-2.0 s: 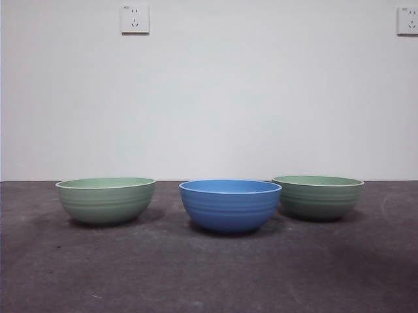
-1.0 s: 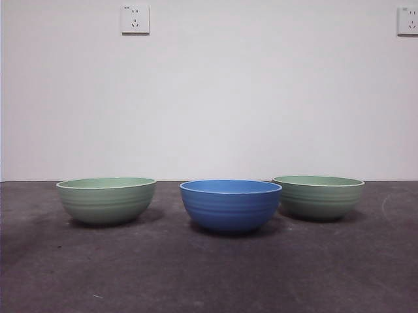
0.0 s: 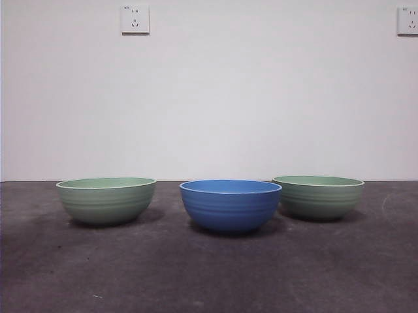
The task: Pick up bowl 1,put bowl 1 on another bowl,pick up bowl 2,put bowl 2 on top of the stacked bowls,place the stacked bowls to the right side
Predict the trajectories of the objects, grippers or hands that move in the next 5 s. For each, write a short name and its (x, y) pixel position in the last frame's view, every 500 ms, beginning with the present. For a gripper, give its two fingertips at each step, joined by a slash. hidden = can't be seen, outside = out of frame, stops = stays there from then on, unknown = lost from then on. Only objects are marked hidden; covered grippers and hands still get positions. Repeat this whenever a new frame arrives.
green bowl: (318, 198) (318, 198) (318, 198) (318, 198) (318, 198) (320, 195) (297, 138) (248, 146) (231, 178) (233, 191) (230, 191)
right gripper: outside (411, 8)/(417, 27) (364, 45)/(417, 58) (344, 118)/(392, 132) (340, 174)/(379, 187) (351, 192)/(366, 197) (330, 140)/(335, 142) (282, 145)/(287, 148) (265, 176)/(271, 179) (256, 149)/(278, 156) (256, 70)/(281, 80)

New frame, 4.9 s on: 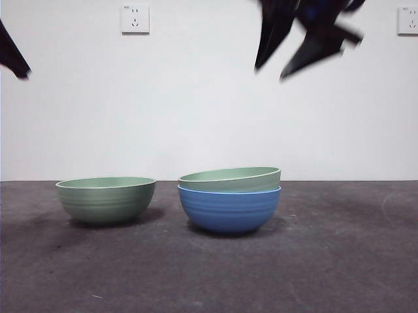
green bowl: (106, 201) (106, 201) (106, 201) (100, 199) (174, 78) (224, 135) (229, 168) (227, 178) stops
left gripper: (0, 93)/(28, 77) (37, 161)/(90, 146) (42, 208)/(82, 198) (60, 198)/(68, 198) (134, 80)/(141, 78) (184, 135)/(191, 133) (193, 170)/(201, 168) (185, 161)/(211, 154) (120, 53)/(158, 51) outside outside
right gripper: (256, 70)/(281, 80) outside outside outside outside outside outside outside (281, 64)/(342, 85) (262, 134)/(321, 156) (256, 184)/(294, 200)

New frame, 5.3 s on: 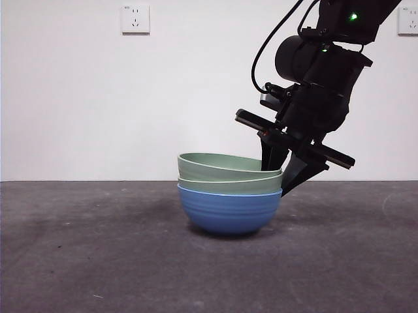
green bowl: (231, 192) (229, 175) (294, 156) (333, 181) (338, 187) stops
green bowl: (229, 178) (228, 161) (293, 143) (331, 170) (337, 176) stops
blue bowl: (230, 207) (229, 190) (293, 169) (332, 195) (338, 201) stops
right gripper: (263, 186)/(280, 198) (263, 167)/(279, 177) (324, 150)/(340, 160) (363, 175)/(380, 184) (365, 178)/(386, 189) (367, 153)/(392, 167) (393, 57)/(417, 72) outside outside outside outside

